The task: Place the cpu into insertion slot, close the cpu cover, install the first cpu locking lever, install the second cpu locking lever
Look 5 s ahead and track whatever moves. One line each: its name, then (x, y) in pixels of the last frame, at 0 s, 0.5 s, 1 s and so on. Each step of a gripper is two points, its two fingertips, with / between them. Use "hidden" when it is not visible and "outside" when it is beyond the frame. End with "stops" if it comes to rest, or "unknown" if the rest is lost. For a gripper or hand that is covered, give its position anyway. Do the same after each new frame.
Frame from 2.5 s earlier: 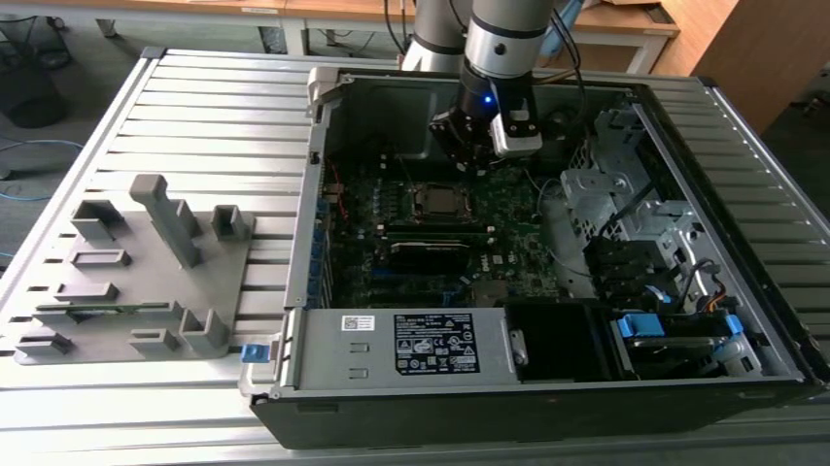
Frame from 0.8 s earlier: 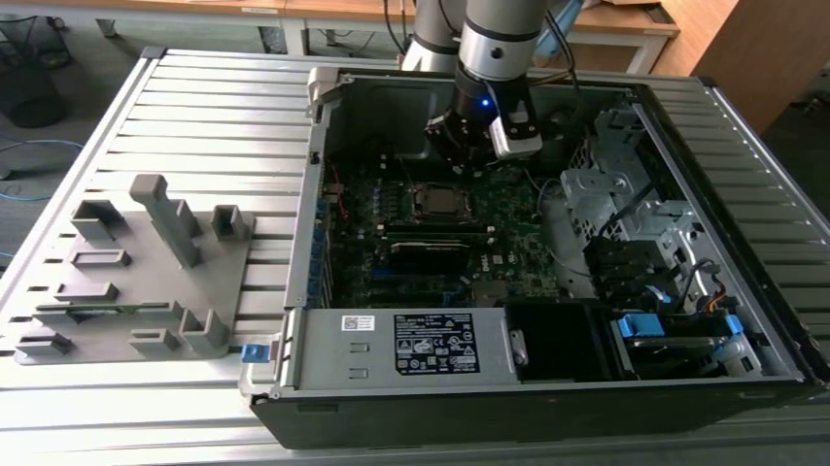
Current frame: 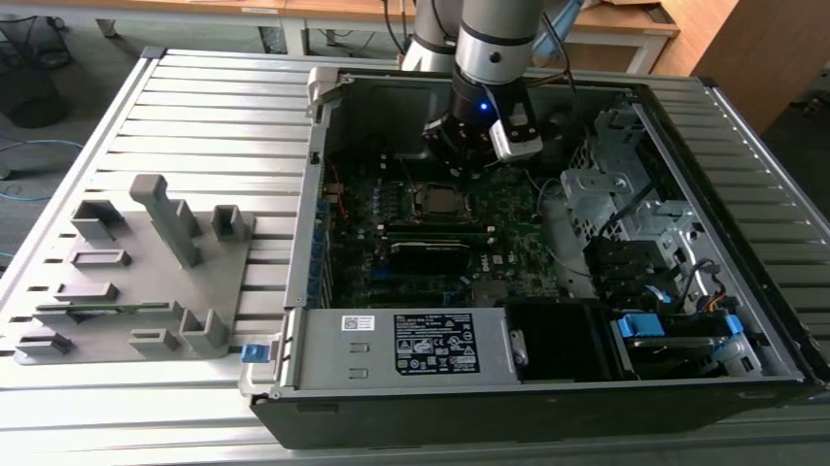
gripper: (460, 200)/(460, 200) (456, 202)/(456, 202) (456, 204)/(455, 204) (455, 204)/(455, 204) (454, 204)/(453, 204) (454, 204)/(453, 204) (453, 204)/(453, 204) (450, 205)/(449, 205) stops

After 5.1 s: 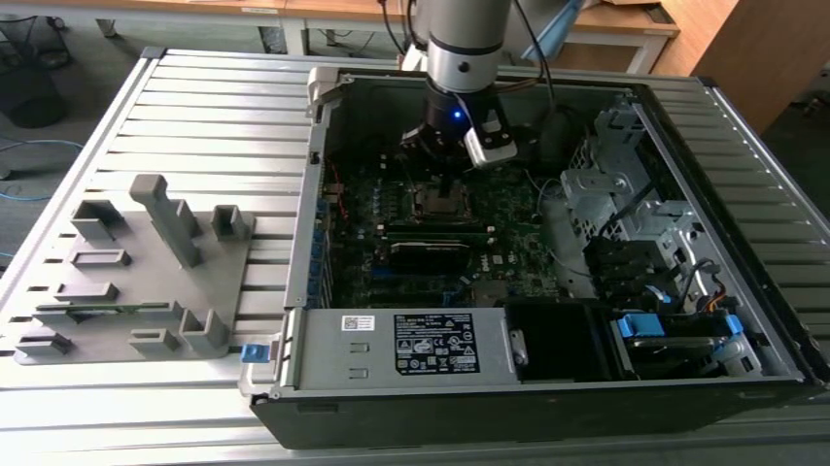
gripper: (443, 206)/(442, 206) (437, 206)/(437, 206) (431, 206)/(431, 206) (427, 207)/(426, 207) stops

